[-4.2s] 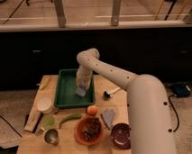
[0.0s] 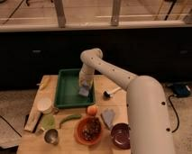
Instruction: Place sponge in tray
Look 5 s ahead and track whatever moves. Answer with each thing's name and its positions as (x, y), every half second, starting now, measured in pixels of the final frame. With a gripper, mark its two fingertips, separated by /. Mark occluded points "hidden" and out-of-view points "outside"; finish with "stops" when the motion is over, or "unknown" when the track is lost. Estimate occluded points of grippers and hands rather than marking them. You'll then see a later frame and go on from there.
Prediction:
robot's right gripper: (85, 89)/(81, 88) (85, 89)/(81, 88) (88, 90)/(78, 88) (91, 90)/(74, 86) stops

